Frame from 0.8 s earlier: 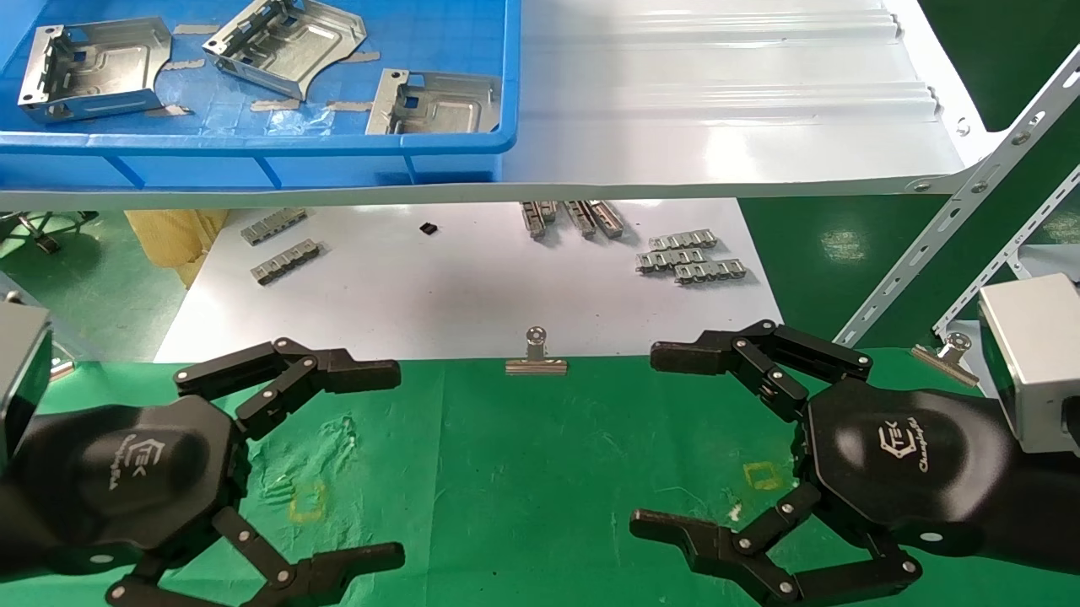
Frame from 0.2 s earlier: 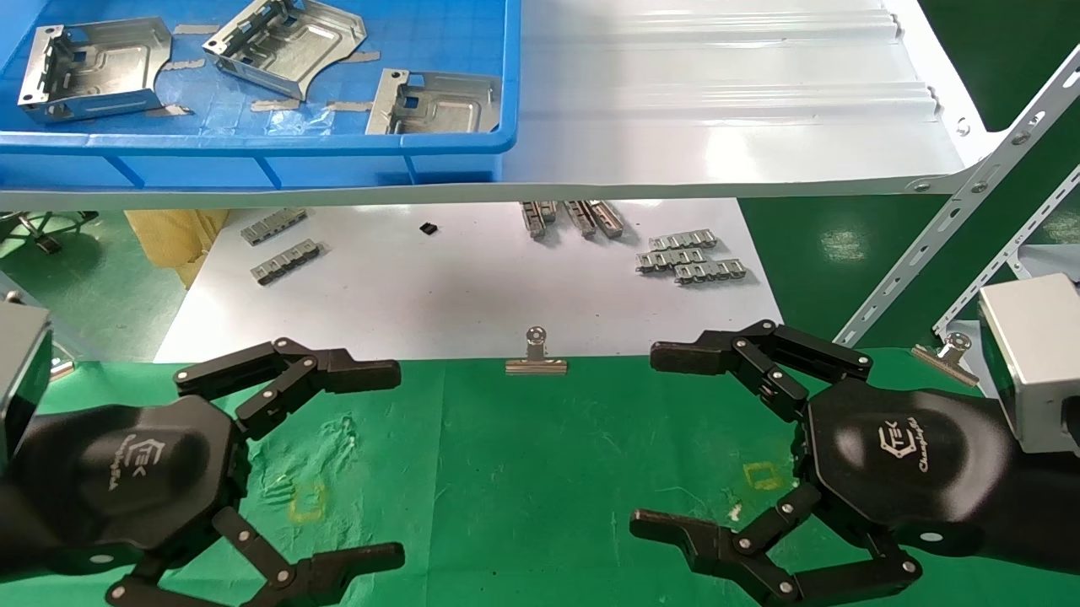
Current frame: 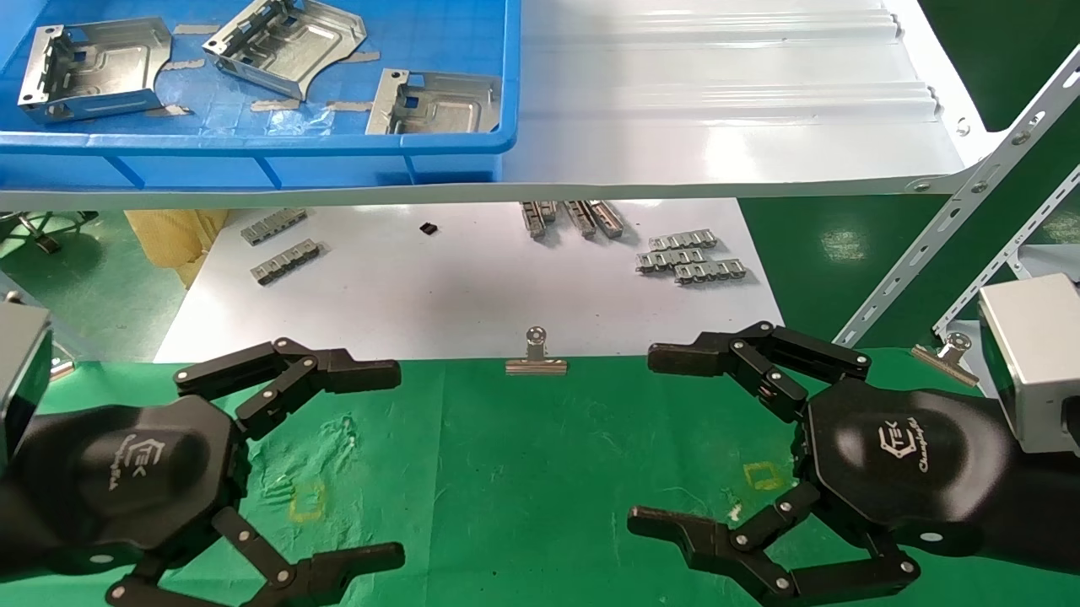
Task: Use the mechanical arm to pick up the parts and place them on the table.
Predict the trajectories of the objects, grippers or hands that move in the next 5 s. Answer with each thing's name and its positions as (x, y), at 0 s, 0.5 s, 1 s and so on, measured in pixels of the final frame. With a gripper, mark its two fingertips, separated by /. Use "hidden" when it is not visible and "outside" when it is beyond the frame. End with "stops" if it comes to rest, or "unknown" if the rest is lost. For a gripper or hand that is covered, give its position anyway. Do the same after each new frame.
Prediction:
silver metal bracket: (287, 46) (287, 46) (287, 46) (287, 46) (287, 46) (287, 46) (287, 46) (277, 40) (290, 13) (325, 135) (360, 257)
robot's left gripper: (399, 532)/(394, 382) (399, 532)/(394, 382) (399, 532)/(394, 382) (394, 393)/(376, 260) outside (275, 0)/outside (261, 16)/outside (245, 4)/outside outside outside (366, 22)/(360, 6)
robot's right gripper: (641, 523)/(649, 358) (629, 501)/(637, 370) (616, 462)/(620, 399) (613, 436)/(615, 421) (613, 433)/(614, 424) (613, 439)/(615, 418) (617, 468)/(622, 394) (633, 508)/(640, 366) (642, 524)/(649, 357) stops

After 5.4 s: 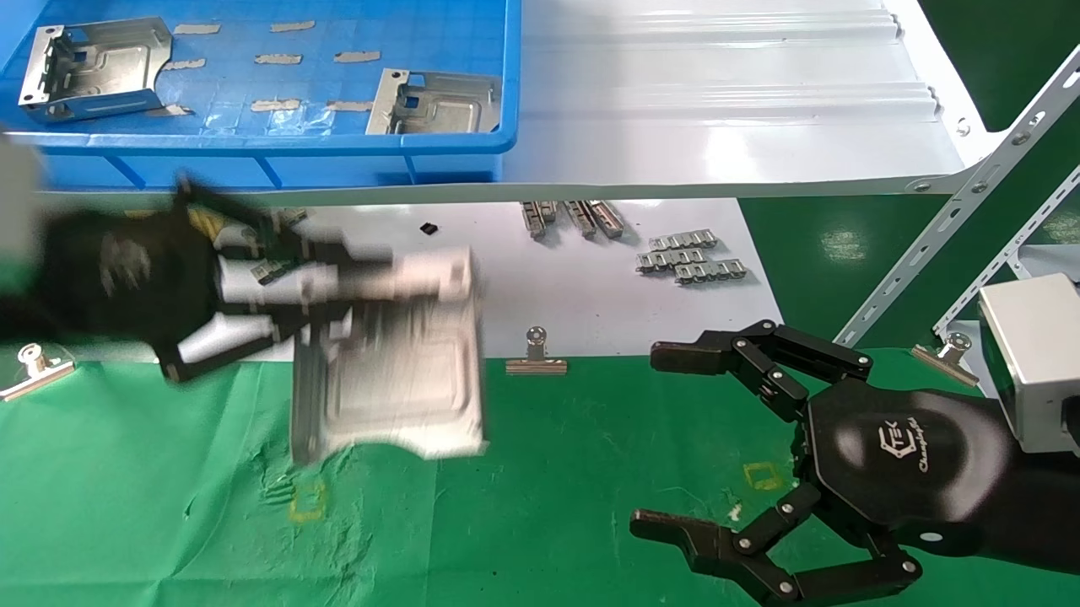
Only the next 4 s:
silver metal bracket: (388, 354) (335, 448) (304, 508) stops
robot's left gripper: (372, 283)/(371, 267) (321, 438)/(323, 425) (313, 457)/(315, 445) (328, 452)/(329, 429) (334, 451)/(330, 398) (354, 457)/(346, 376) (378, 455)/(366, 361) (392, 466)/(381, 357) (398, 507)/(391, 372)

